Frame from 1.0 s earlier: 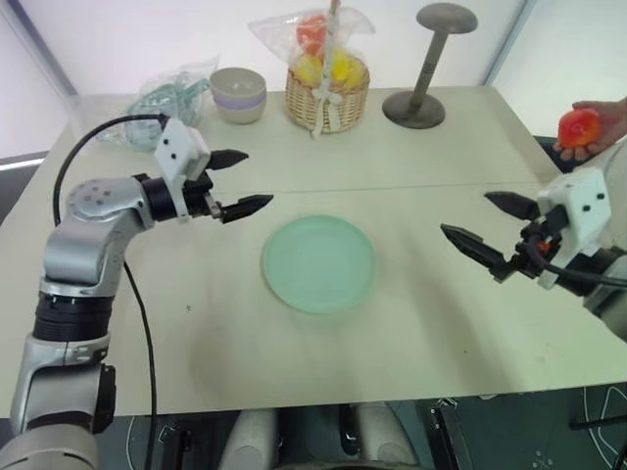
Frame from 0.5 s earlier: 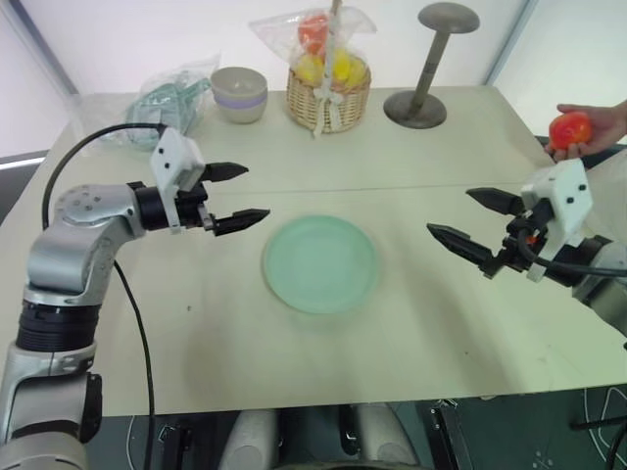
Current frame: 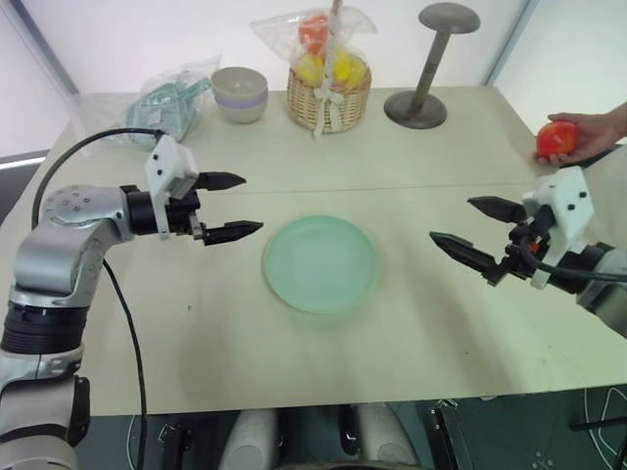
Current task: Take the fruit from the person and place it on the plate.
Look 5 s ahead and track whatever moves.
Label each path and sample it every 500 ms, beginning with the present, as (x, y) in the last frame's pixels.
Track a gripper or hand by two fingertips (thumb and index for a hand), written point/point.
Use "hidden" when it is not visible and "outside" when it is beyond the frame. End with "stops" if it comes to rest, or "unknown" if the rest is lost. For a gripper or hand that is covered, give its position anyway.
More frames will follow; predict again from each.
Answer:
red apple: (556, 139) (471, 90) (268, 106) (261, 112) (259, 111) (262, 105) (264, 109) (264, 105) (266, 110) (284, 168) (302, 227)
left gripper: (246, 181)/(264, 224) (249, 179)/(266, 222) (247, 153)/(273, 194) (224, 125)/(269, 146) (220, 116)/(270, 134) (233, 107)/(283, 125) (245, 102)/(296, 121) (247, 99)/(294, 115) (251, 104)/(295, 123) (280, 156)/(301, 191) (309, 209)/(308, 260)
right gripper: (467, 200)/(429, 233) (470, 199)/(431, 232) (475, 196)/(434, 228) (473, 193)/(431, 226) (471, 195)/(429, 228) (475, 197)/(432, 229) (477, 198)/(433, 230) (478, 198)/(433, 230) (474, 201)/(431, 233) (453, 214)/(417, 250) (433, 228)/(403, 268)
person's hand: (548, 117)/(535, 156) (476, 61)/(444, 108) (258, 72)/(263, 134) (250, 80)/(263, 140) (247, 78)/(265, 138) (252, 73)/(270, 132) (252, 79)/(276, 129) (259, 64)/(282, 133) (267, 41)/(287, 140) outside outside

